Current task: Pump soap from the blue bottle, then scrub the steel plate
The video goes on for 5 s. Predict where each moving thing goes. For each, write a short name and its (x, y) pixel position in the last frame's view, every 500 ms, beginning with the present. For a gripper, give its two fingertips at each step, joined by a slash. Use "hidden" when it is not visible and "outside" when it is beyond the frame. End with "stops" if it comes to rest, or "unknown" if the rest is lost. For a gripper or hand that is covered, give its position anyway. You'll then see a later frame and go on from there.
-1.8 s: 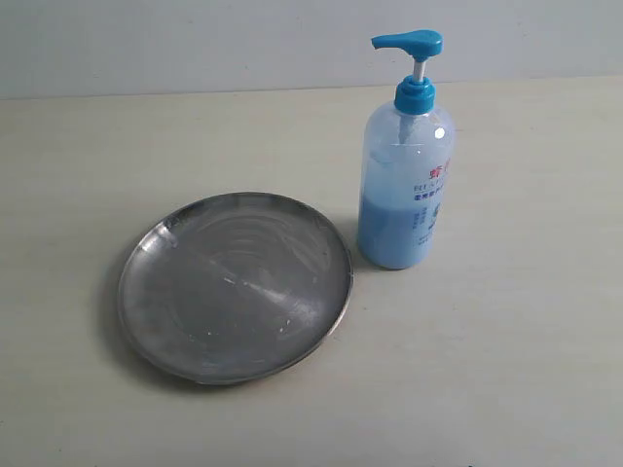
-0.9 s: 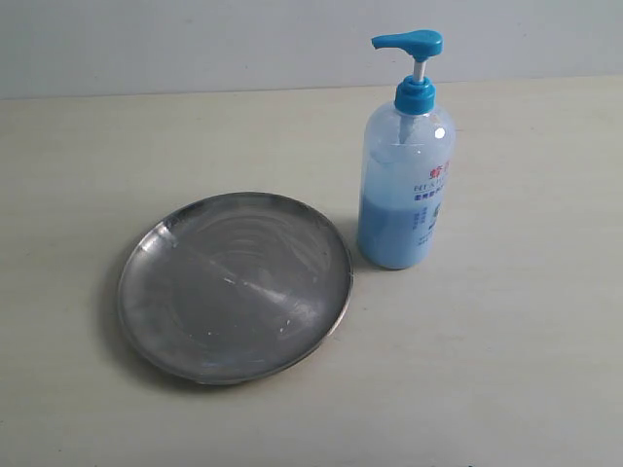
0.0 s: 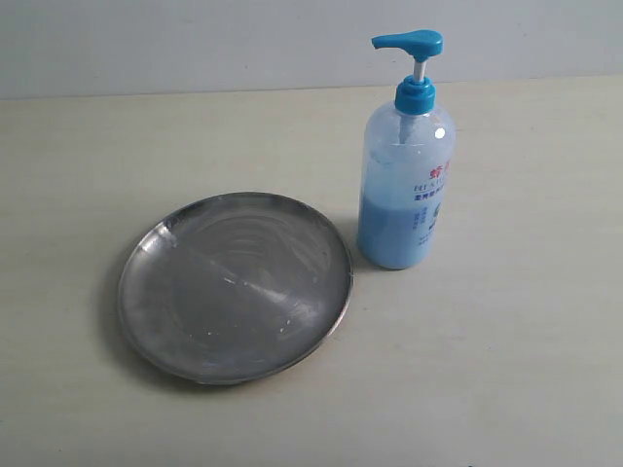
robot's right gripper: outside outside outside outside outside (602, 183)/outside (498, 247)/(585, 176) (462, 233)/(553, 195) (422, 259)/(497, 218) (425, 225)/(505, 193) (494, 286)/(571, 239)

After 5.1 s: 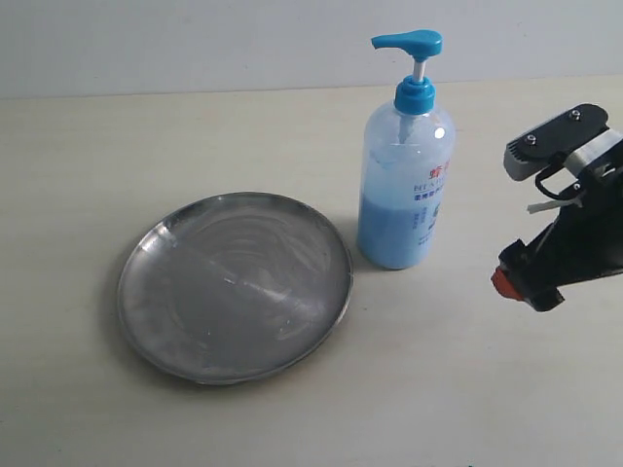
blue soap pump bottle: (405, 167) (405, 167) (405, 167) (405, 167) (402, 164) (396, 163) (399, 166) (384, 179) (379, 184) (377, 186) (374, 187)
robot's right gripper: (502, 285)/(580, 239) (440, 292)/(524, 258) (387, 234)/(469, 204) (365, 193)/(446, 176) (346, 172)/(420, 161) (347, 170)/(413, 160) (352, 188)/(416, 157) (340, 207)/(399, 161) (330, 210)/(392, 163) stops

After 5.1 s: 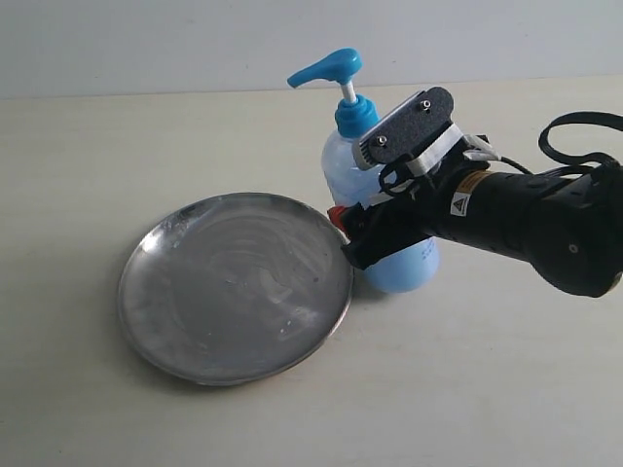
blue soap pump bottle: (374, 188) (366, 188) stops
robot's right gripper: (331, 212)/(393, 164) (323, 213)/(384, 162) (319, 214)/(379, 162) stops

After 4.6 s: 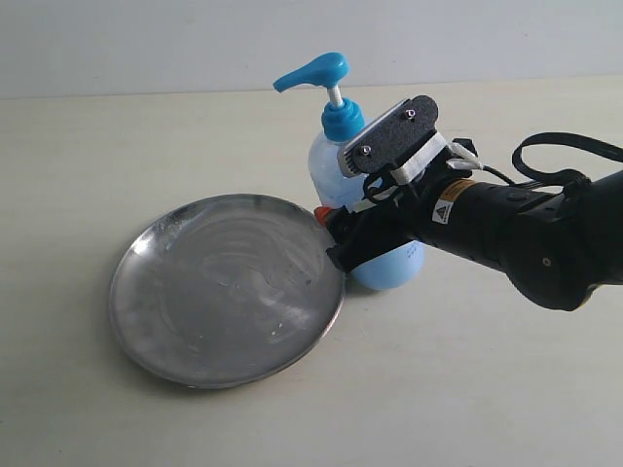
robot's left gripper: outside outside/(14, 92) outside outside (344, 22)/(345, 22) (346, 24)/(347, 24) (346, 49)/(347, 49) (333, 47)/(335, 47) (350, 50)/(352, 50) (338, 61)/(339, 61) (338, 68)/(339, 69)

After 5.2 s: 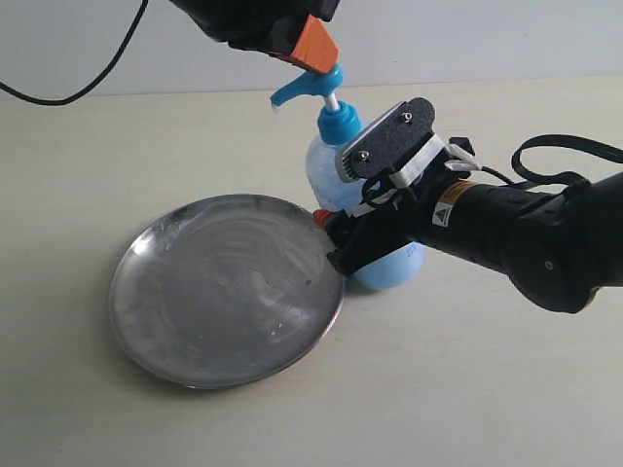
blue soap pump bottle: (359, 191) (359, 193) (360, 194) (359, 192) (362, 180) (394, 143) (435, 132) (433, 144) (431, 156) (431, 166) (434, 170)
robot's left gripper: (337, 71)/(339, 71) (338, 90)/(339, 90) (340, 104)/(341, 104) (345, 107)/(346, 107) outside outside outside outside outside outside (141, 57)/(142, 57)
robot's right gripper: (315, 213)/(376, 163) (315, 215)/(375, 164) (314, 215)/(374, 164) (315, 214)/(375, 164) (317, 209)/(379, 162) (337, 162)/(411, 128) (388, 146)/(465, 126) (376, 174)/(447, 152) (375, 171)/(446, 152) (372, 143)/(458, 122) (398, 176)/(491, 149)

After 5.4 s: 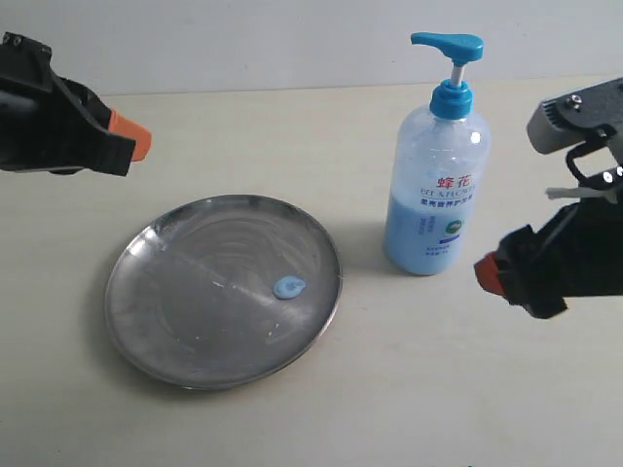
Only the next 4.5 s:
robot's left gripper: (144, 139)/(145, 139) (143, 197)/(144, 197) (213, 288)/(214, 289) (289, 268)/(290, 269) (319, 295)/(319, 295) (312, 270)/(313, 270) (309, 272)/(309, 273) (303, 286)/(304, 286) (309, 309)/(310, 309) (310, 283)/(311, 283)
robot's right gripper: (471, 264)/(559, 232) (568, 277)/(571, 276) (609, 232)/(609, 231) outside outside stops

